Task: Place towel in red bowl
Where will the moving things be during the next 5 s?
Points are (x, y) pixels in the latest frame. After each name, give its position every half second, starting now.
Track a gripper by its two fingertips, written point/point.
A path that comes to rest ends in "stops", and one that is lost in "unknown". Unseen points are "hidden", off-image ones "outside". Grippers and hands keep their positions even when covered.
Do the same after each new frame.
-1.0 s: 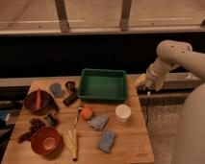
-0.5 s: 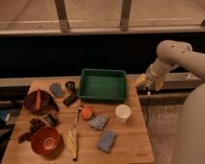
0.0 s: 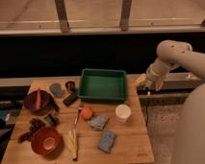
robot's right gripper: (136, 87)/(154, 89) (136, 87)/(154, 89) (135, 88)/(154, 90) (119, 96)/(136, 93) (104, 101)/(121, 95) (104, 103)/(120, 95) (94, 110)/(109, 101) (93, 121)/(106, 111) (90, 128)/(104, 118) (89, 128)/(102, 119) (93, 126)/(98, 122)

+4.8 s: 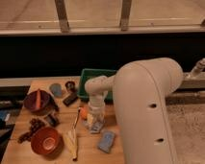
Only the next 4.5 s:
grey towel: (95, 125) (96, 122) (94, 118) (80, 109) (70, 109) (61, 110) (49, 123) (42, 135) (43, 137) (47, 139)
robot's right gripper: (90, 127)/(99, 121) (96, 123)/(97, 122) (97, 113)/(98, 112) (84, 104)/(85, 103) (63, 105)/(64, 104) (63, 105)/(64, 104) (50, 117)/(50, 116) (41, 134)/(43, 131) (40, 138)/(49, 126) (39, 139)/(51, 123)

